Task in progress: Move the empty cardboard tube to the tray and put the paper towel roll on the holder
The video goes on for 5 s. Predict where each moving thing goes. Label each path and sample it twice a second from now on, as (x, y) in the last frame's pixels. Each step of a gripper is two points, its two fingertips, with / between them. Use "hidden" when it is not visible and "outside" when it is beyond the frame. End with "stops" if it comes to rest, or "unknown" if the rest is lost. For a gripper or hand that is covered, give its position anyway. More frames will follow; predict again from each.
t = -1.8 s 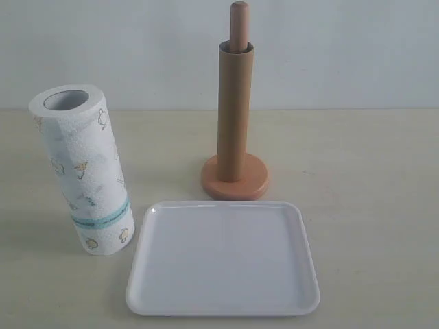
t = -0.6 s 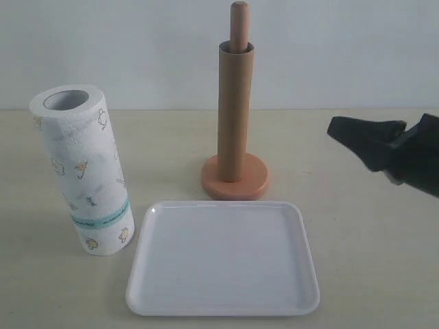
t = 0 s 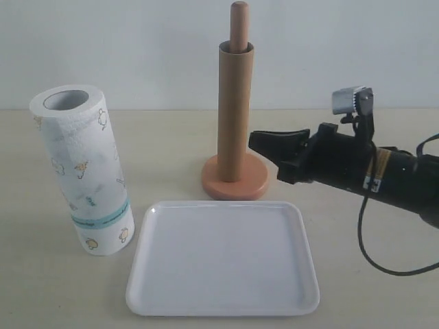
brown cardboard tube: (234, 111) (234, 111) (234, 111) (234, 111) (237, 109) (238, 72) hidden hidden (305, 24) (300, 28) (283, 47)
robot's right gripper: (251, 140)/(251, 140) (219, 138)/(245, 122) (221, 121)/(267, 101) (218, 121)/(262, 104) (220, 125)/(252, 113) (220, 95)/(243, 86) outside outside outside outside outside

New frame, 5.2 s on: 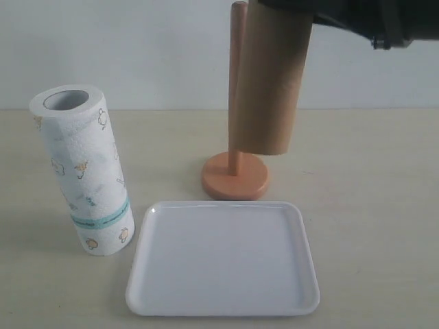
brown cardboard tube: (273, 58) (288, 96) (350, 76) (307, 166) (251, 190) (215, 225) (219, 233) (222, 241) (231, 243) (234, 240) (235, 236)
robot's right gripper: outside/(291, 8) (266, 77)/(296, 88) (351, 69)/(397, 34) (305, 195)/(313, 144) (255, 215)/(256, 167) (224, 247)/(220, 204) (217, 248)/(215, 209) (227, 260)/(226, 221) (232, 264)/(234, 225) (236, 271)/(237, 219) (226, 265)/(225, 211)

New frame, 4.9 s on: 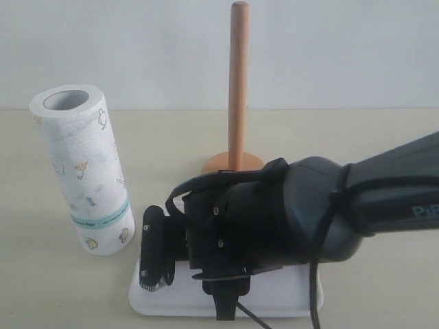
robot's right gripper: (228, 271)/(227, 218) (255, 211)/(266, 153) (348, 174)/(348, 174) (430, 130)/(430, 130) outside outside outside stops

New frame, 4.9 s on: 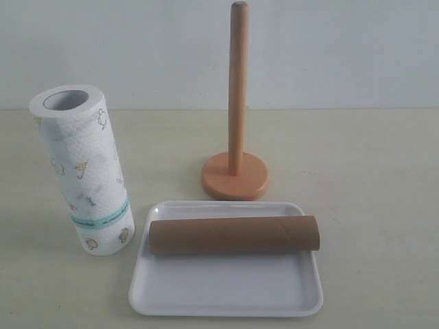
white printed paper towel roll: (86, 168) (86, 168) (86, 168) (86, 168) (86, 168) (86, 168) (85, 167) (110, 84) (136, 3) hidden hidden
robot's left gripper: outside outside outside (17, 157)/(56, 171) (42, 151)/(96, 178) (62, 141)/(112, 164) (74, 142)/(110, 159) (59, 65)/(98, 77) outside outside outside

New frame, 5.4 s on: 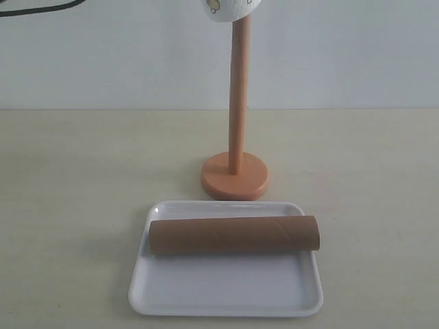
white printed paper towel roll: (231, 5) (234, 11) (228, 17) (231, 52) (235, 86) (237, 112) stops
robot's left gripper: outside outside outside (229, 35)/(256, 49) (235, 85)/(257, 102) (233, 88)/(262, 107) (230, 71)/(261, 91) (221, 54)/(254, 73) (214, 39)/(234, 34) (208, 104)/(224, 91) (206, 91)/(207, 91)

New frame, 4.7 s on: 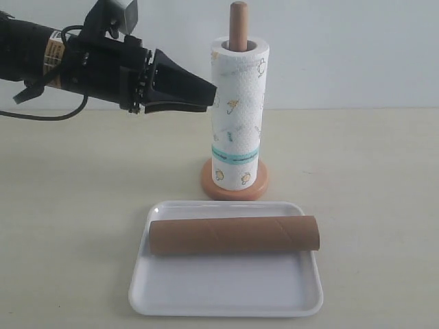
robot's left gripper: (211, 102)/(217, 96) (193, 95)/(194, 95) (169, 213)/(169, 215) (164, 243)/(165, 244) (154, 228)/(154, 229) outside outside outside outside outside outside

